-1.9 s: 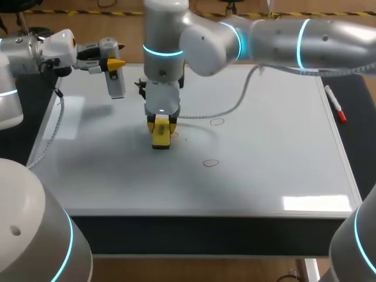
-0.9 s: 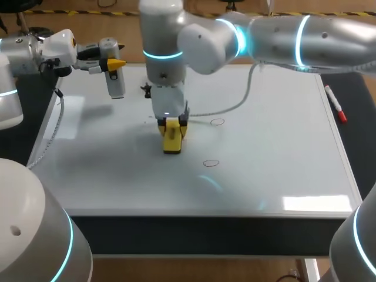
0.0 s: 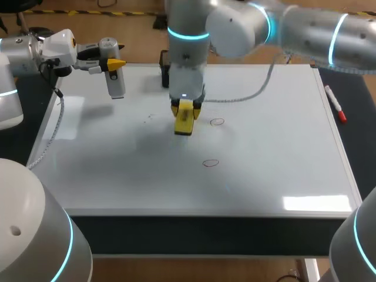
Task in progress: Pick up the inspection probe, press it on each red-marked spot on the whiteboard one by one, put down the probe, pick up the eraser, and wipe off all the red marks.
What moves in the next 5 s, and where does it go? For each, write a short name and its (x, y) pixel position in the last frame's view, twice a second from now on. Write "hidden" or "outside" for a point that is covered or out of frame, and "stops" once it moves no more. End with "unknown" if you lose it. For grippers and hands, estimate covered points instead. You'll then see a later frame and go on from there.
yellow whiteboard eraser: (185, 117) (200, 99) (235, 87) (270, 75) (281, 67) (288, 62) stops
grey inspection probe: (113, 68) (113, 68) (113, 68) (113, 68) (113, 68) (114, 69) (116, 70) (136, 76) (172, 85) (203, 91) (219, 95)
robot's left gripper: (119, 53) (119, 53) (119, 53) (119, 53) (119, 53) (119, 53) (119, 53) (142, 62) (184, 73) (219, 77) (233, 82)
robot's right gripper: (187, 115) (203, 96) (243, 83) (276, 72) (292, 64) (293, 60) stops

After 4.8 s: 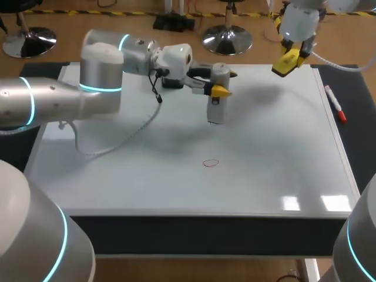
grey inspection probe: (218, 93) (222, 96) (223, 97) (222, 96) (221, 96) (221, 96) (223, 91) (212, 83) (183, 76) (152, 73) (131, 73)
robot's left gripper: (229, 81) (235, 84) (235, 86) (234, 83) (232, 84) (232, 83) (236, 77) (226, 70) (192, 61) (159, 57) (134, 56)

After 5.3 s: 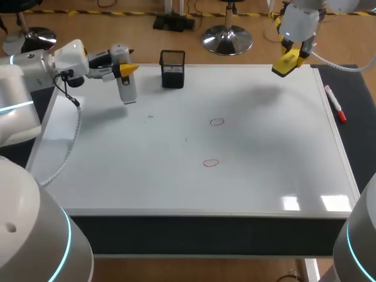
yellow whiteboard eraser: (288, 62) (288, 62) (258, 73) (228, 86) (211, 104) (209, 116) (214, 119) (220, 115) (223, 106) (227, 98) (204, 107)
robot's right gripper: (293, 60) (293, 60) (265, 67) (230, 82) (213, 102) (212, 114) (217, 117) (228, 115) (237, 111) (231, 94) (207, 104)

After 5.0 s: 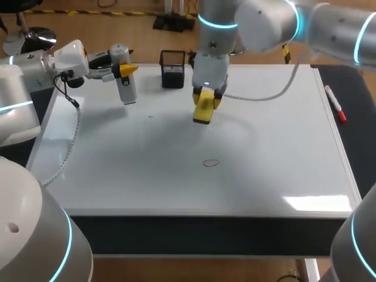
yellow whiteboard eraser: (204, 107) (206, 113) (207, 120) (219, 122) (226, 118) (227, 103) (228, 96) (214, 107) (207, 117) (211, 124) (221, 124)
robot's right gripper: (207, 104) (205, 114) (209, 118) (223, 119) (231, 116) (231, 98) (233, 93) (216, 103) (211, 114) (213, 121) (226, 122)

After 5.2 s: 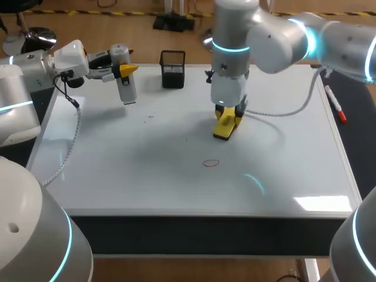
yellow whiteboard eraser: (226, 123) (228, 110) (235, 99) (259, 85) (271, 76) (272, 72) stops
grey inspection probe: (124, 74) (124, 74) (124, 74) (124, 74) (124, 74) (124, 74) (126, 76) (138, 82) (169, 100) (195, 119) (210, 132)
robot's left gripper: (130, 58) (130, 58) (130, 58) (130, 58) (130, 58) (130, 58) (130, 58) (144, 65) (176, 85) (208, 106) (223, 119)
robot's right gripper: (230, 121) (232, 108) (239, 96) (262, 83) (276, 73) (277, 70) stops

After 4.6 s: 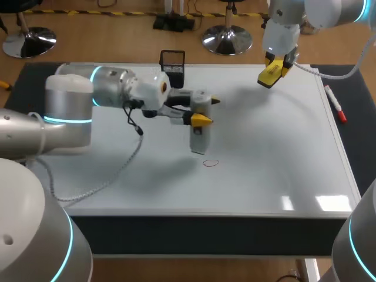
grey inspection probe: (200, 122) (213, 135) (213, 137) (212, 138) (201, 126) (187, 110) (171, 97) (153, 89) (135, 80) (124, 75) (123, 75)
robot's left gripper: (211, 108) (225, 121) (225, 124) (223, 126) (225, 120) (212, 101) (172, 78) (143, 62) (134, 59) (130, 59) (130, 59)

